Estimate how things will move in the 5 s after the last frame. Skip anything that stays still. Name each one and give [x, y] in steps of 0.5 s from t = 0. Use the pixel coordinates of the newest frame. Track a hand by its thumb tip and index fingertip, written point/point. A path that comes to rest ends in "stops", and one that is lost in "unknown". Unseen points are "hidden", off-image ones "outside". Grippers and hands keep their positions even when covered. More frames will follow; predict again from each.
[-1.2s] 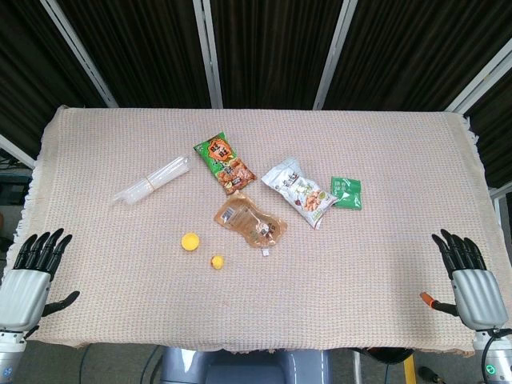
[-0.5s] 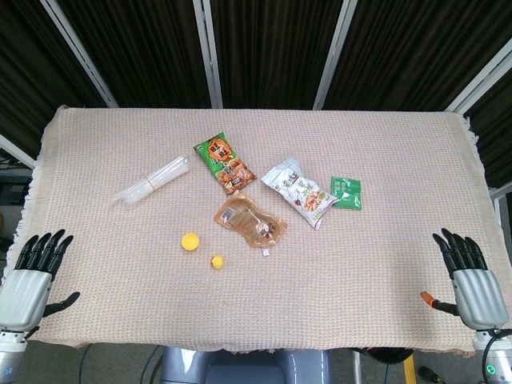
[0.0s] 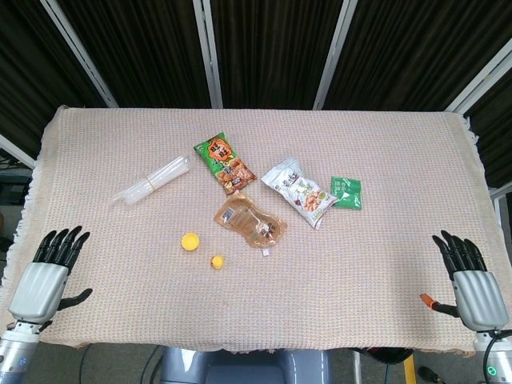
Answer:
small yellow toy chick: [217, 262] [217, 262] [217, 262] [217, 262] [217, 262] [216, 262] [194, 246] [183, 238] [188, 241] stops
left robot hand: [91, 290]/[89, 233] [144, 278]/[160, 235] [193, 275]/[214, 242] [211, 273]/[226, 248] [212, 269]/[224, 250] [212, 268]/[222, 251] [191, 252]/[198, 236] [180, 246]/[185, 229] [185, 248]/[190, 232] [189, 248]/[195, 232] [186, 246]/[198, 221]
right robot hand: [422, 295]/[434, 236] [422, 294]/[434, 235] [423, 291]/[438, 232] [425, 290]/[441, 232] stops

